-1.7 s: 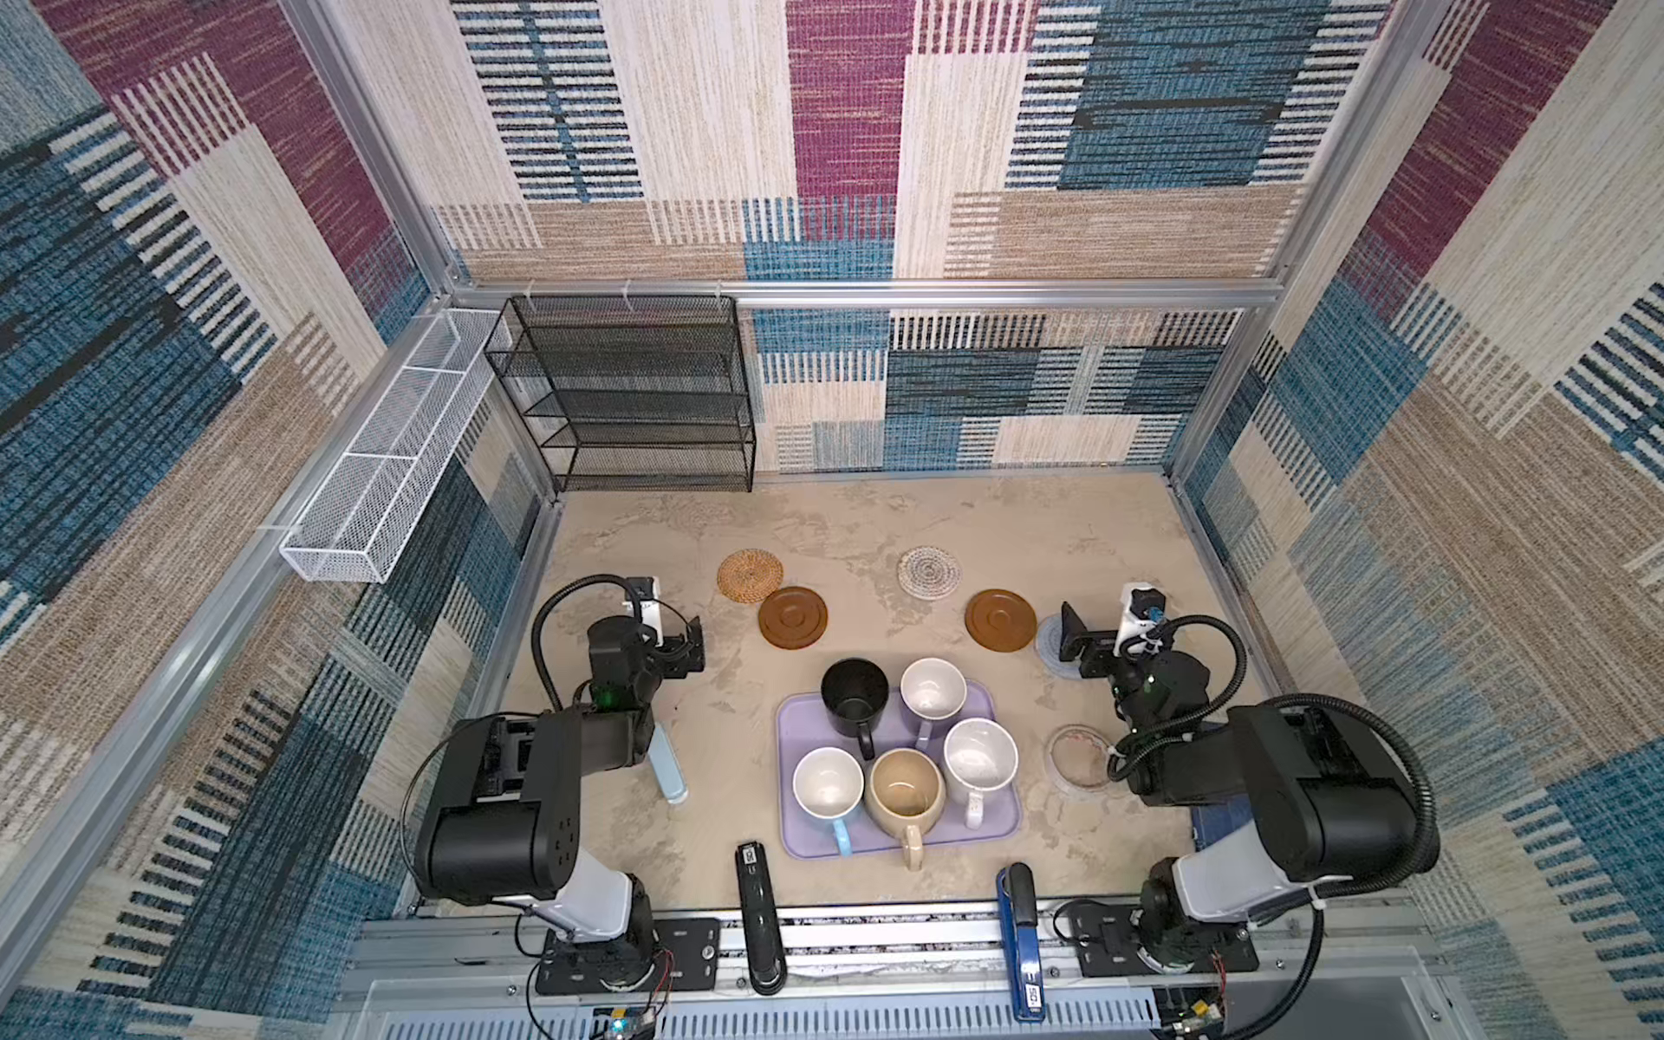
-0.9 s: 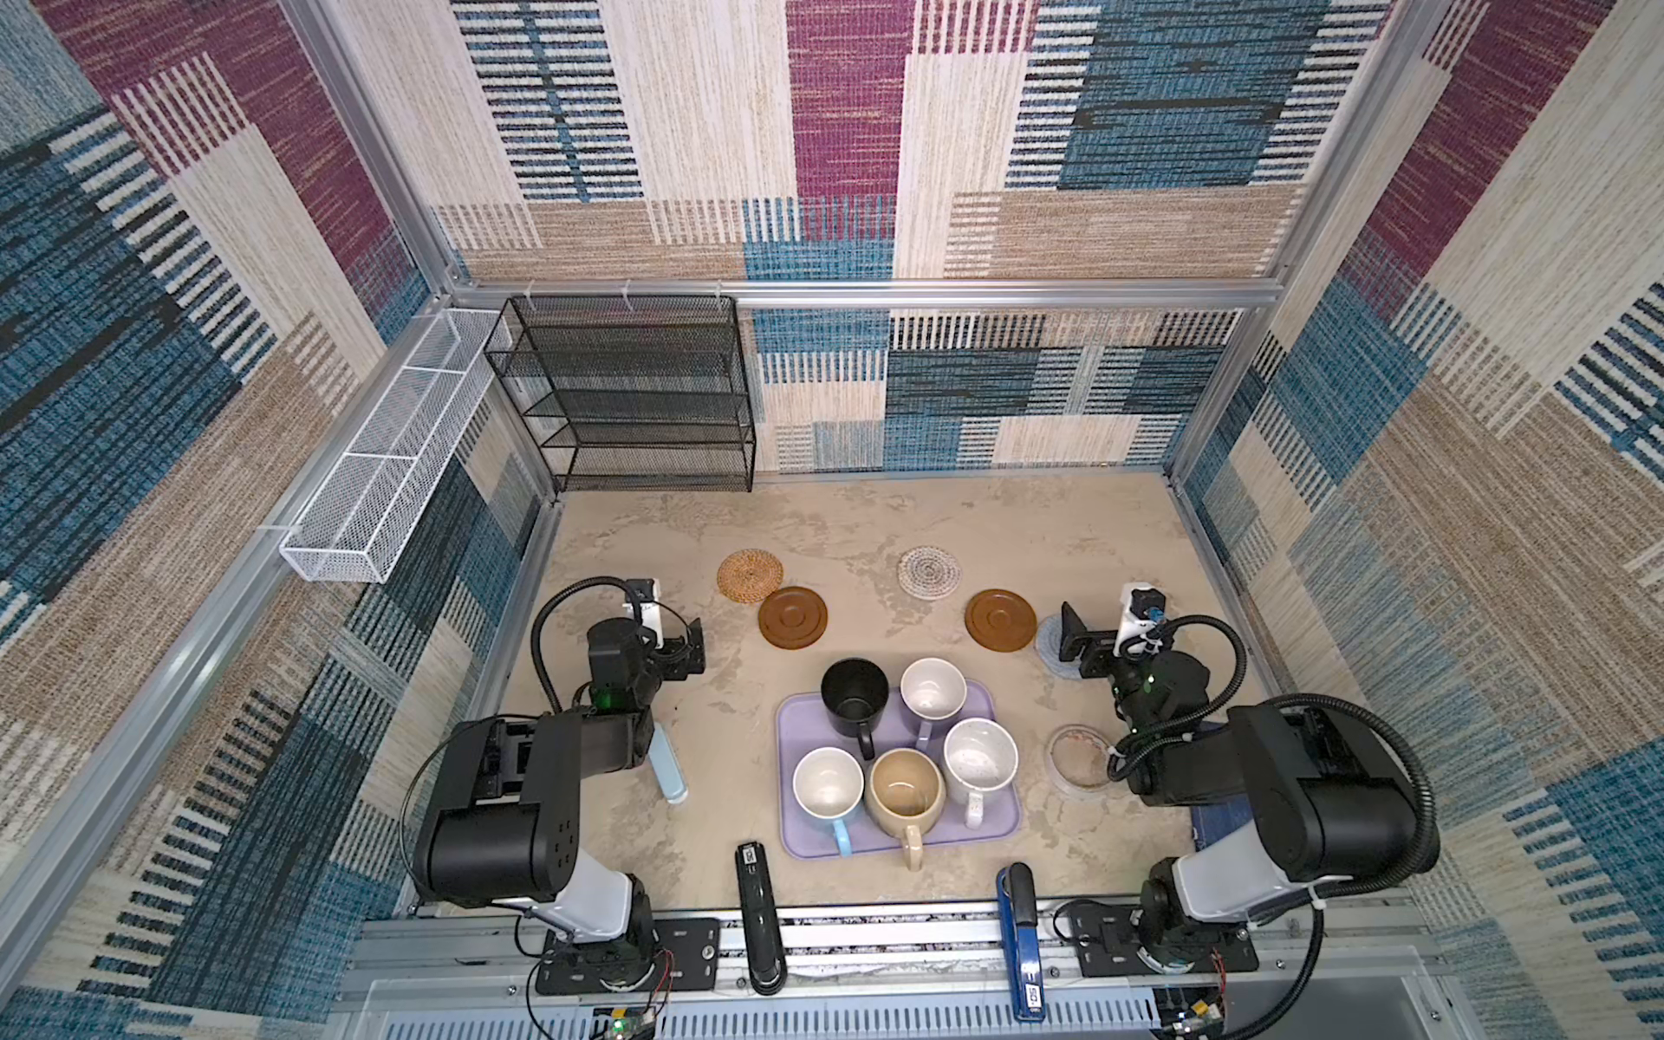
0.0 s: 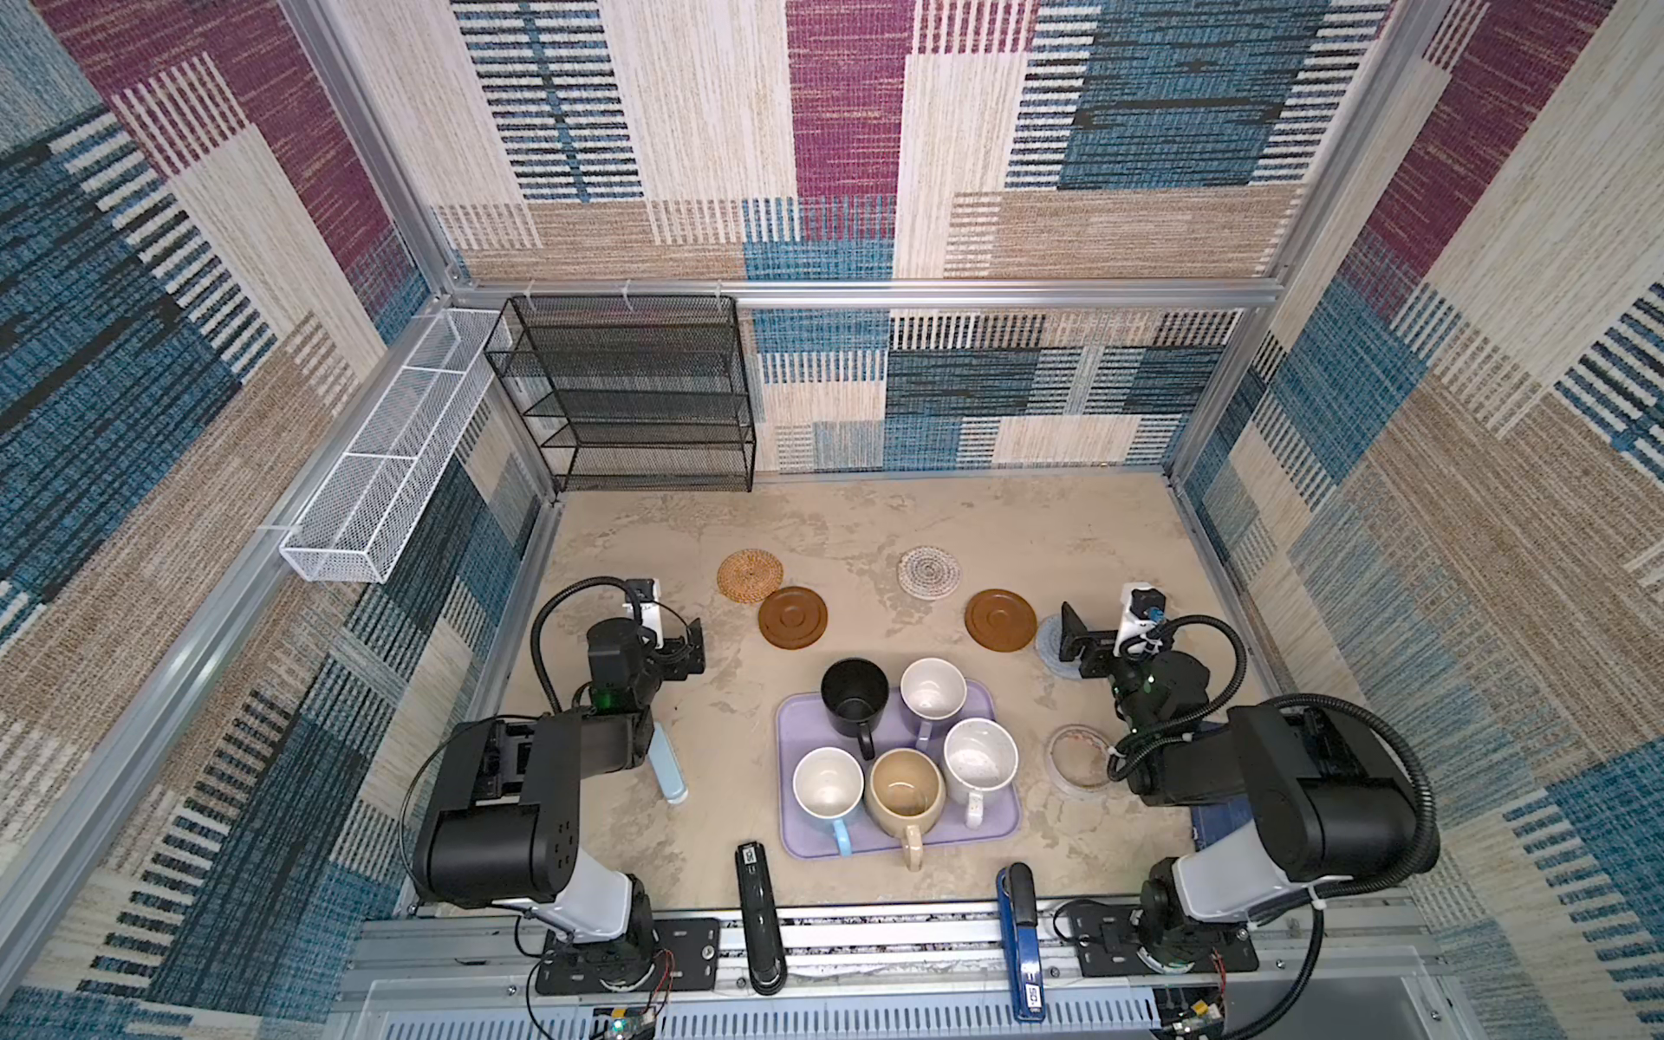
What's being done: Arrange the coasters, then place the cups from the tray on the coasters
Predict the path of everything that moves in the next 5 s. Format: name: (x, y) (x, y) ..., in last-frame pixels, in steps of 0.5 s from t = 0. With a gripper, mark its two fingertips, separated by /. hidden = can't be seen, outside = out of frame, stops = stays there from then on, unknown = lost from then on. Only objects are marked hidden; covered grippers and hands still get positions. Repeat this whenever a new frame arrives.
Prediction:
woven rattan coaster: (749, 575) (749, 575) (749, 575) (749, 575) (749, 575) (749, 575) (736, 592) (724, 607) stops
robot's left gripper: (635, 623)/(698, 623) (614, 604)/(681, 600) (648, 566)/(710, 553) (704, 584)/(755, 571) (715, 579)/(756, 565) (715, 586)/(750, 576) (706, 595)/(737, 587) (685, 626)/(715, 617) (674, 633)/(704, 624) (680, 595)/(729, 579) (756, 630)/(795, 618)
robot's right gripper: (1065, 605)/(1131, 603) (1074, 567)/(1141, 565) (1052, 513)/(1108, 516) (958, 518)/(1010, 513) (874, 544)/(919, 532) (849, 556)/(892, 542) (832, 569)/(873, 553) (830, 568)/(870, 552) (832, 570)/(873, 553) (838, 557)/(888, 537) (864, 568)/(918, 547)

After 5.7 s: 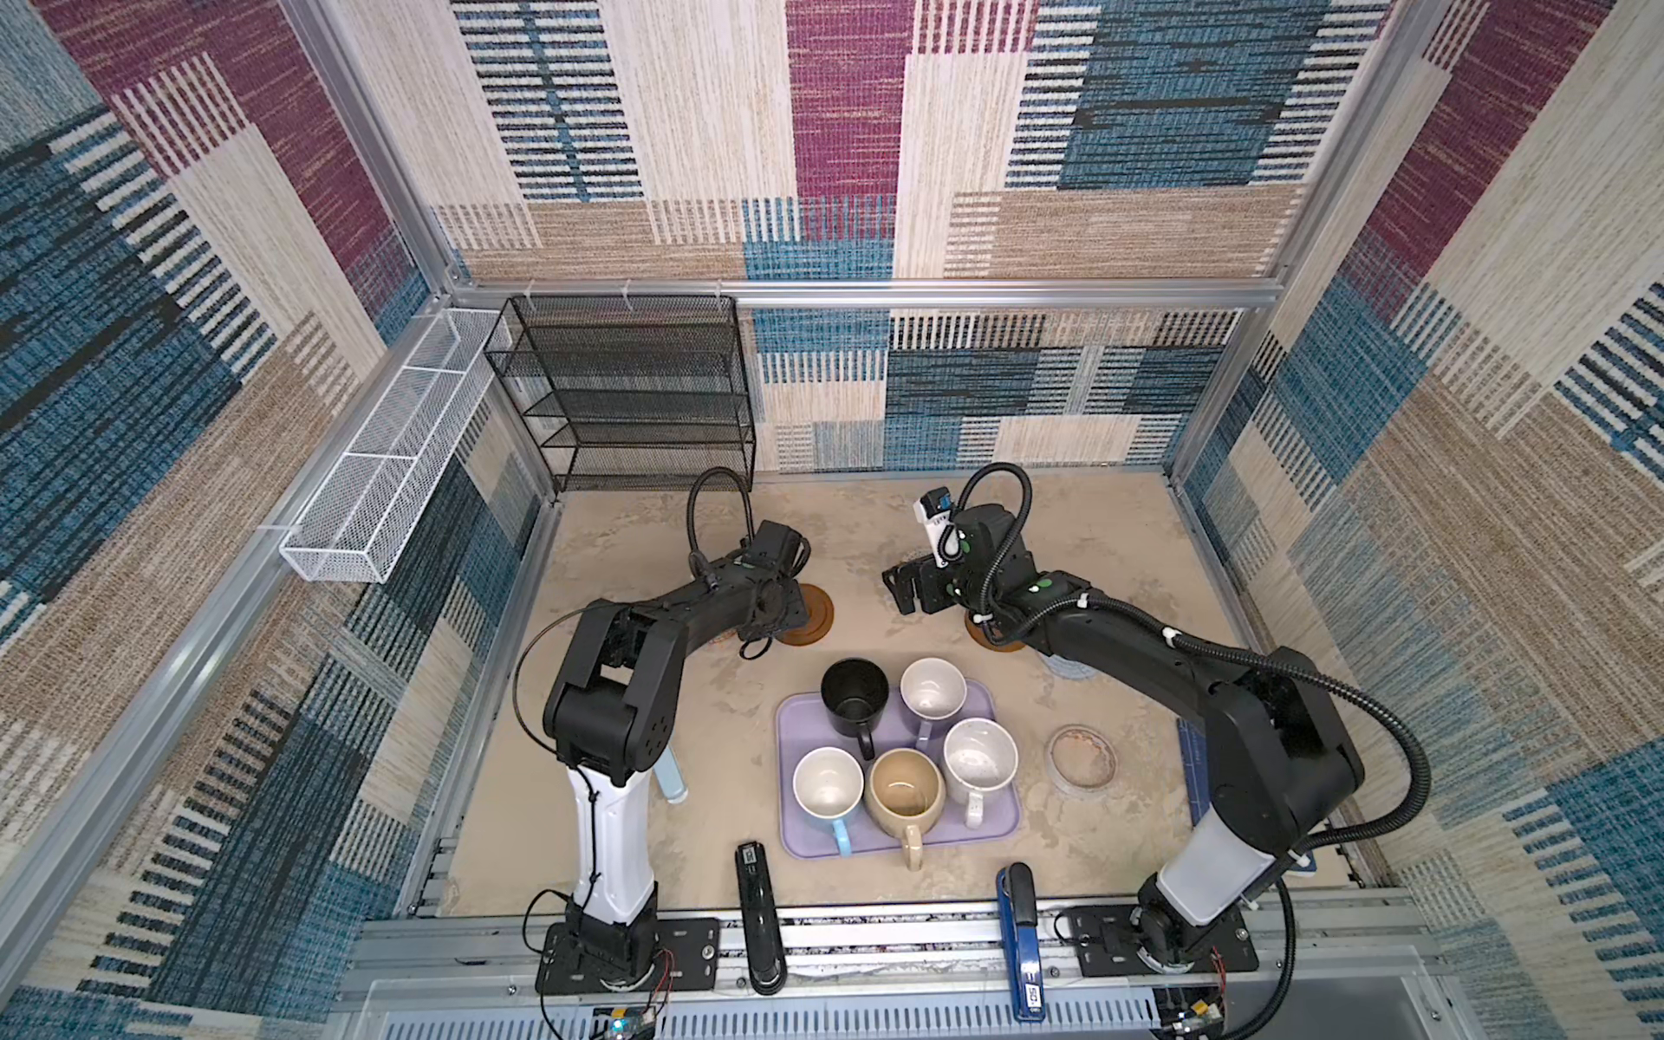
white patterned coaster: (928, 572) (928, 572) (928, 572) (928, 572) (925, 575) (911, 588) (901, 602) stops
robot's left gripper: (765, 627)/(794, 617) (758, 617)/(796, 604) (755, 575)/(813, 553) (788, 593)/(842, 573) (802, 600)/(855, 580) (807, 600)/(859, 581) (807, 599)/(859, 579) (808, 598)/(860, 578) (804, 589)/(858, 569) (839, 580)/(896, 570) (880, 596)/(937, 588)
robot's right gripper: (885, 576)/(941, 556) (896, 577)/(951, 559) (913, 551)/(963, 541) (913, 539)/(939, 536) (911, 558)/(930, 556) (891, 571)/(908, 568) (883, 592)/(898, 589) (883, 594)/(899, 592) (876, 551)/(909, 546) (948, 558)/(1007, 557) (964, 599)/(1000, 600)

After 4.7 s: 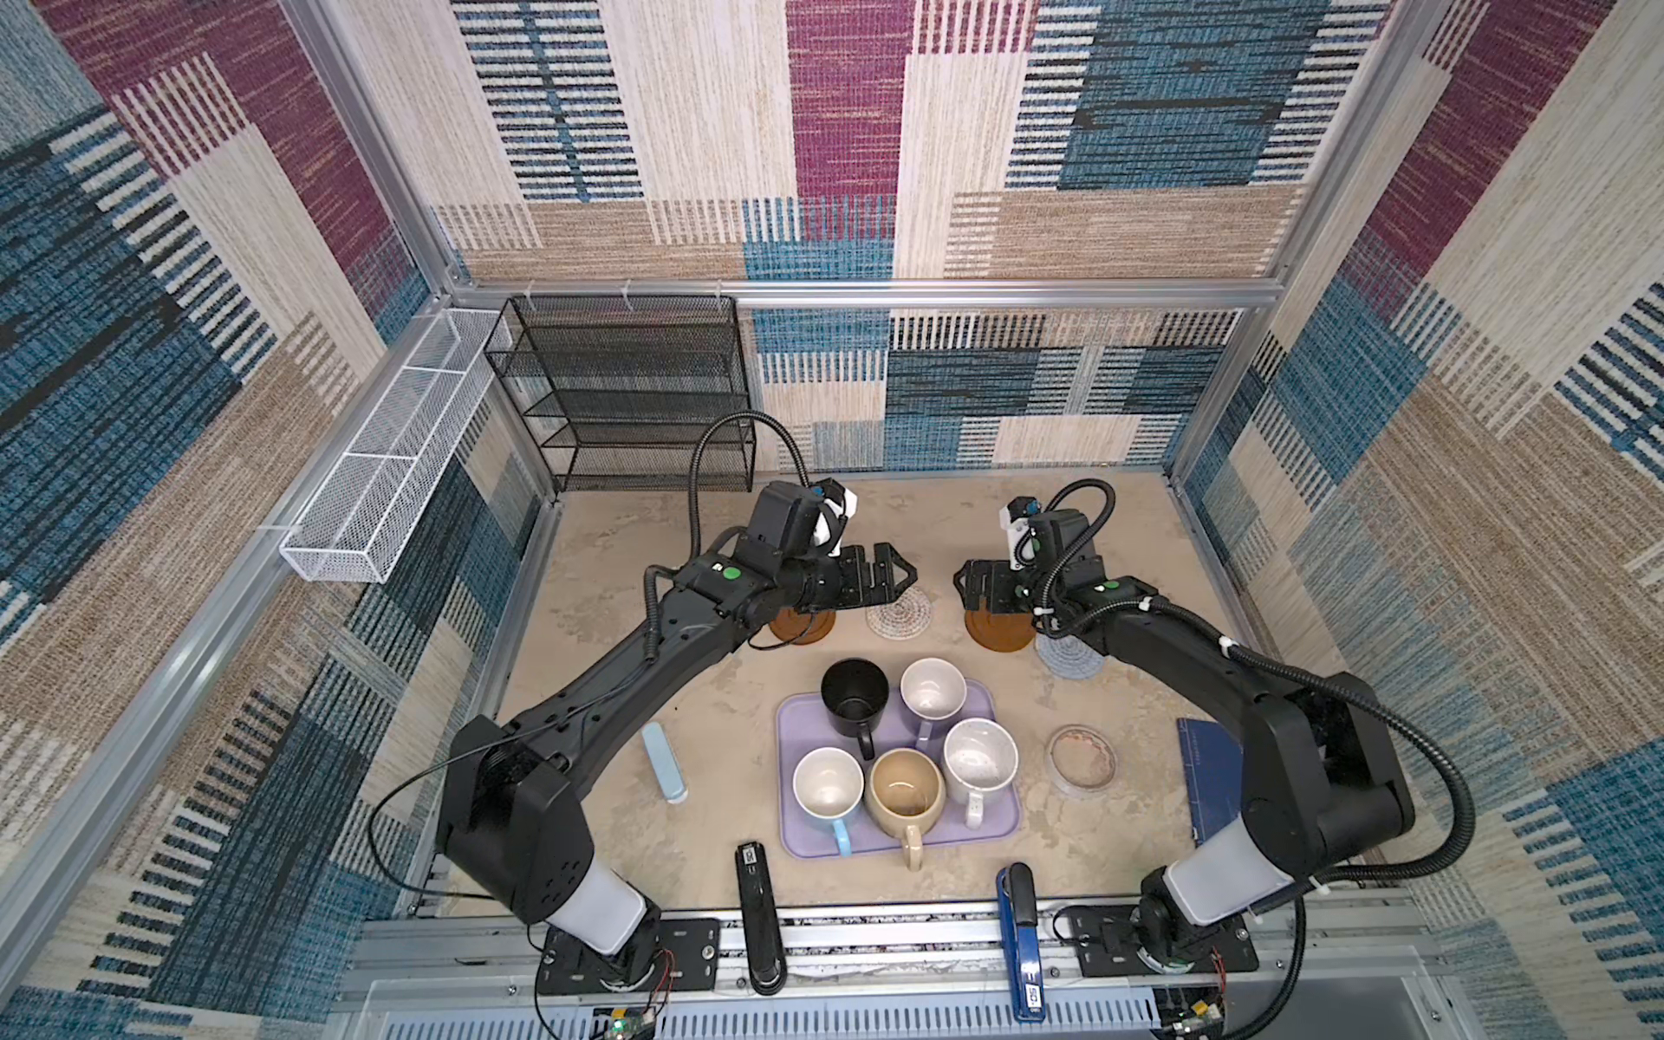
robot's left gripper: (859, 586)/(916, 576) (884, 601)/(940, 593) (889, 603)/(946, 596) (886, 603)/(943, 595) (885, 602)/(942, 595) (882, 593)/(940, 586) (888, 581)/(947, 577) (935, 613)/(996, 618) (951, 617)/(1013, 621) (941, 618)/(1003, 621) (933, 626)/(995, 629)
robot's right gripper: (956, 578)/(1013, 579) (966, 604)/(996, 605) (966, 615)/(990, 616) (958, 608)/(975, 608) (950, 603)/(967, 603) (951, 579)/(974, 578) (973, 551)/(1033, 551) (1011, 596)/(1070, 607) (1039, 622)/(1074, 633) (1039, 635)/(1069, 644) (1035, 615)/(1061, 623)

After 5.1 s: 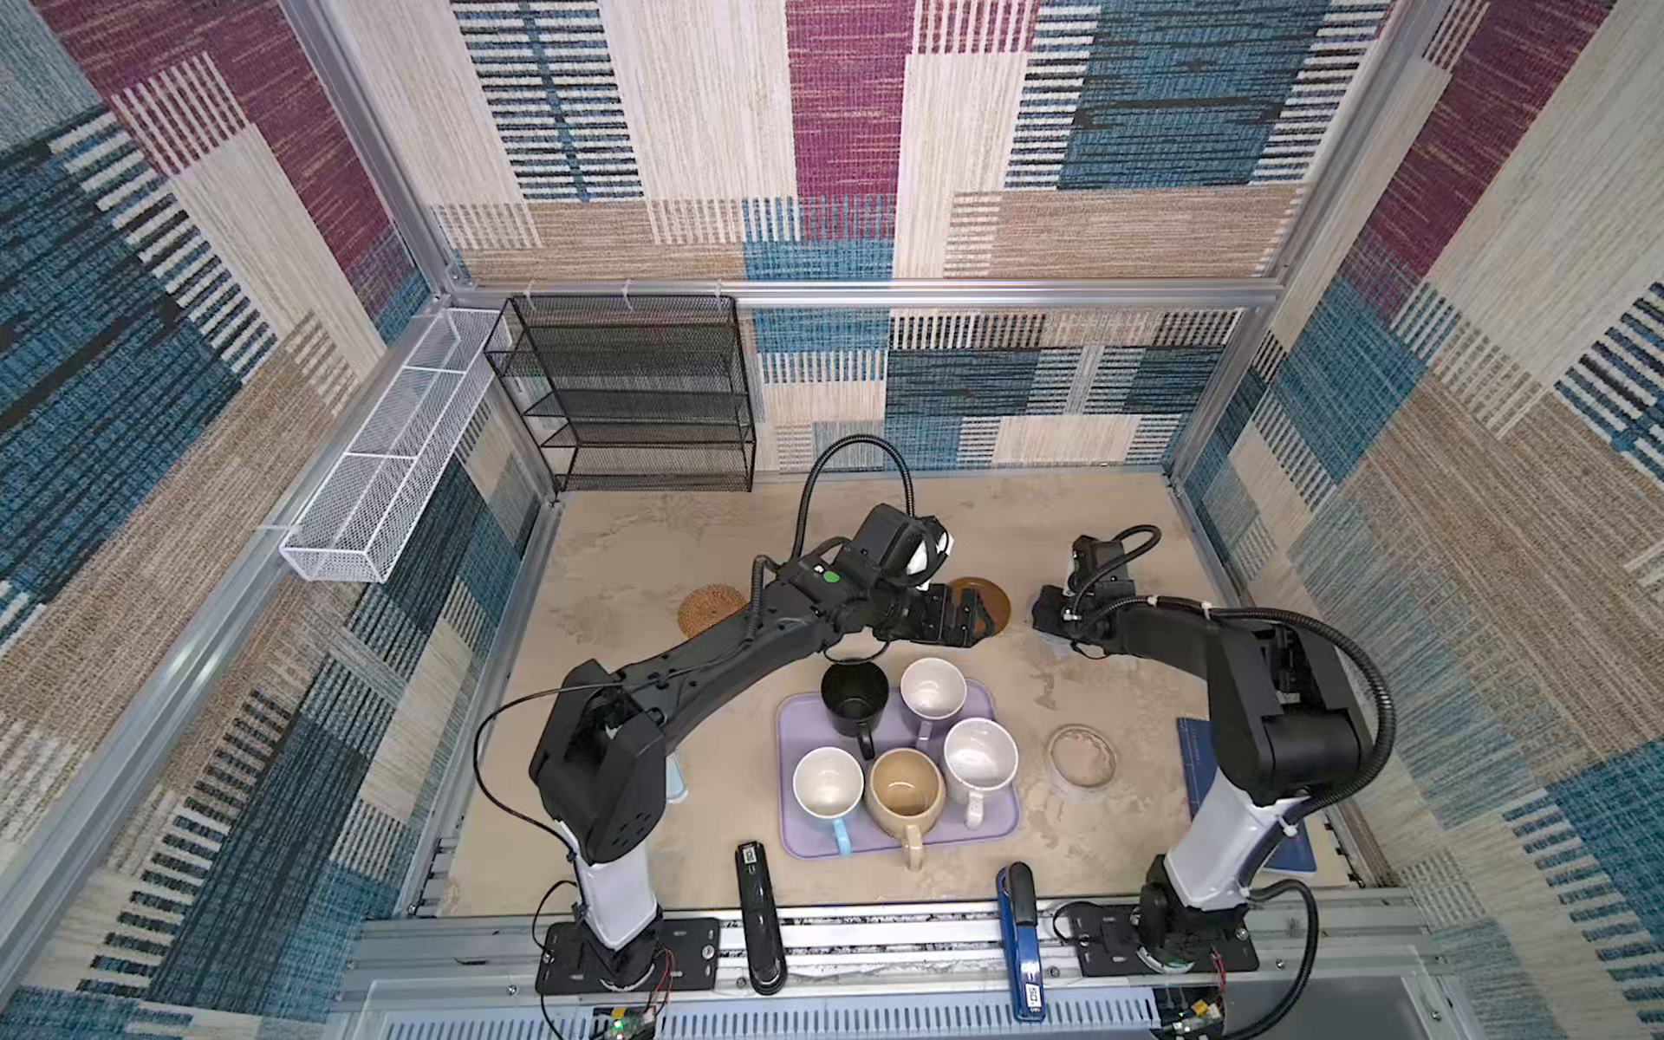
robot's left gripper: (931, 625)/(992, 628) (916, 624)/(977, 627) (909, 622)/(971, 624) (899, 616)/(963, 617) (878, 617)/(945, 619) (831, 658)/(901, 662) (840, 708)/(891, 712) (837, 721)/(879, 725) (838, 730)/(874, 733) stops
robot's right gripper: (1035, 611)/(1060, 619) (1033, 596)/(1058, 603) (1029, 599)/(1052, 606) (1030, 603)/(1053, 609) (1027, 575)/(1072, 587) (1004, 543)/(1055, 550) (978, 593)/(1024, 594) (969, 610)/(1010, 605) stops

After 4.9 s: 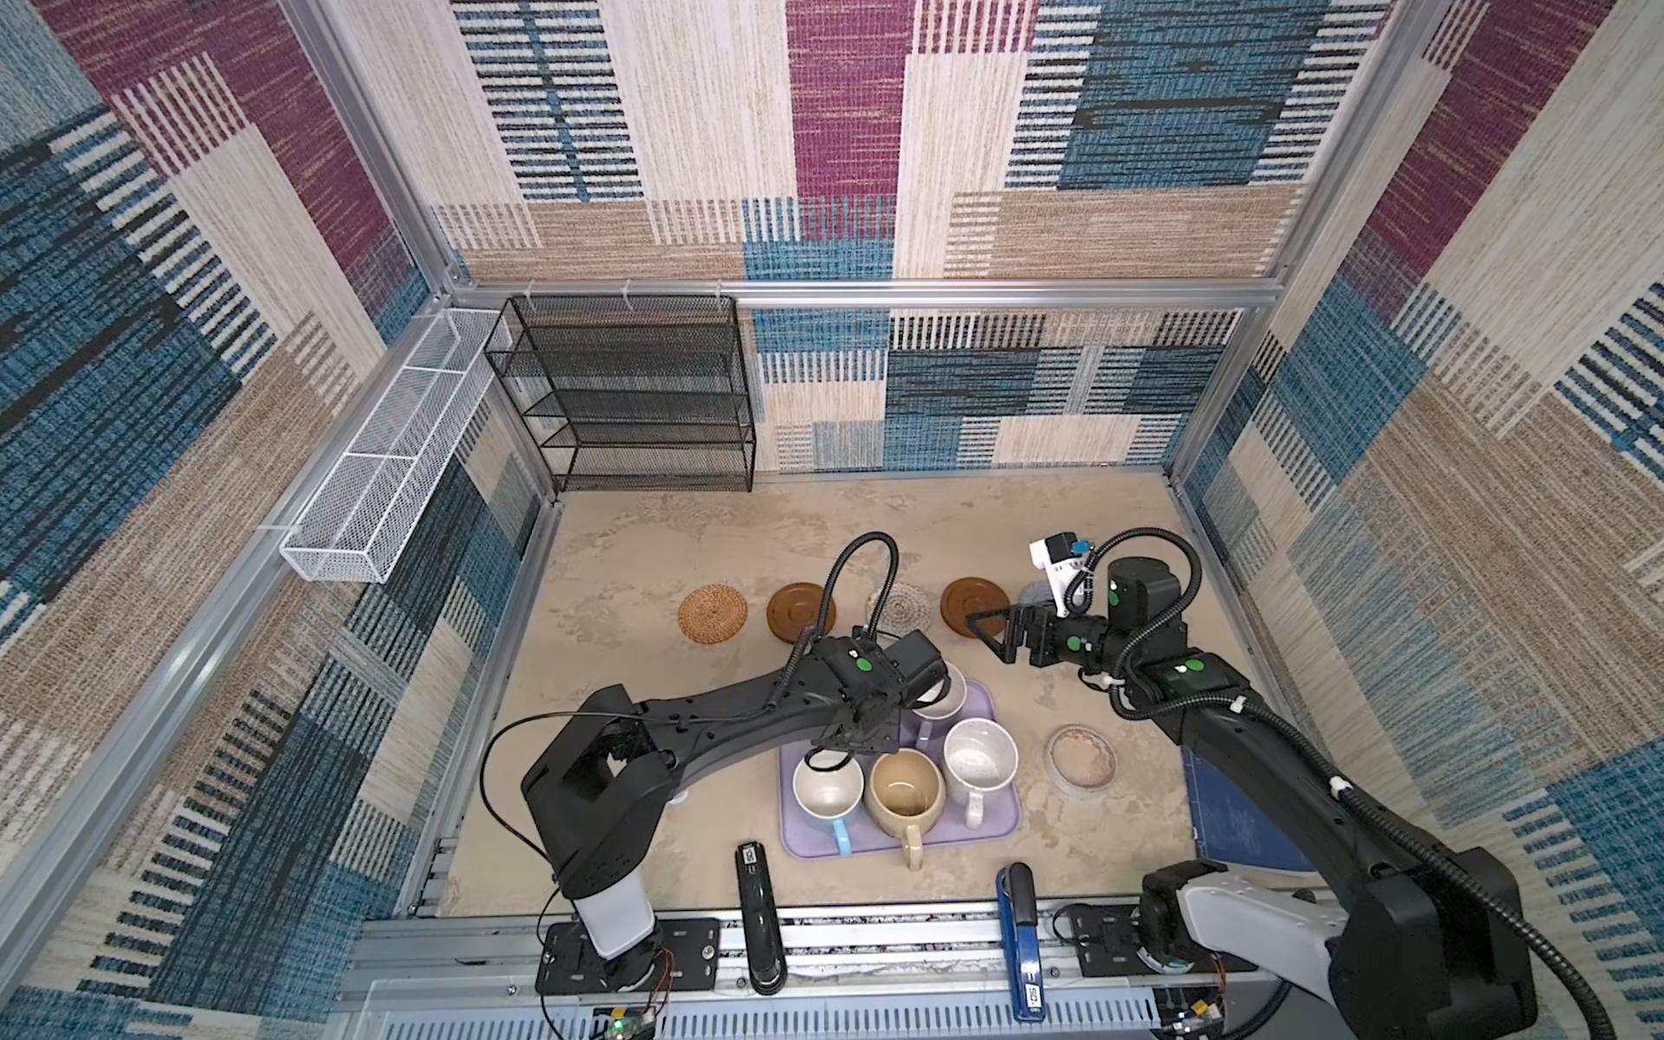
robot's left gripper: (848, 731)/(861, 732) (850, 727)/(863, 729) (851, 713)/(864, 715) (797, 652)/(810, 652) (738, 626)/(751, 625) (715, 612)/(727, 612) (701, 611)/(713, 610) (701, 617)/(712, 616) (697, 615)/(708, 613) (698, 618)/(709, 617) (685, 618)/(722, 614)
robot's right gripper: (966, 620)/(1006, 614) (962, 622)/(1000, 615) (952, 631)/(987, 622) (904, 622)/(941, 608) (835, 599)/(875, 588) (797, 601)/(839, 593) (787, 605)/(828, 597) (790, 613)/(832, 606) stops

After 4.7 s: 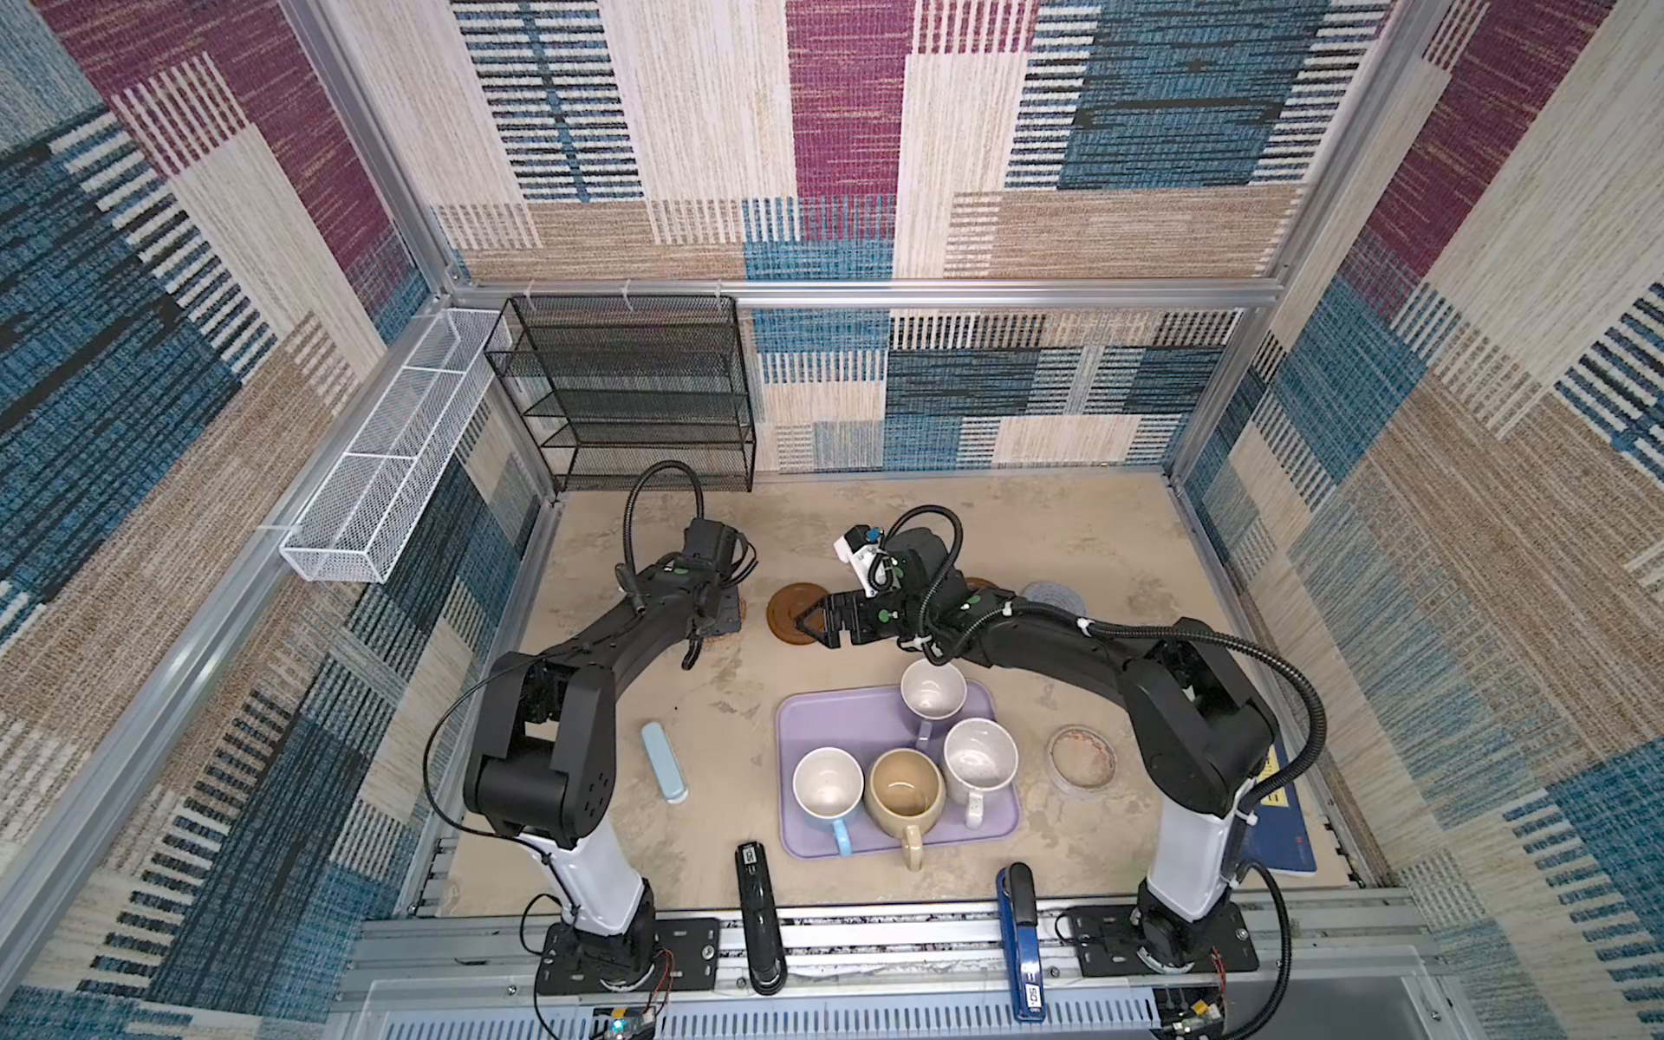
robot's left gripper: (698, 619)/(710, 617) (677, 615)/(728, 610) (670, 596)/(739, 583) (736, 624)/(801, 614) (789, 676)/(854, 673) (803, 686)/(869, 682) stops
robot's right gripper: (795, 624)/(837, 616) (796, 625)/(838, 617) (816, 610)/(865, 599) (876, 646)/(928, 637) (895, 694)/(932, 689) (903, 707)/(930, 705) (902, 716)/(926, 715) (906, 714)/(927, 713) (903, 736)/(925, 734) stops

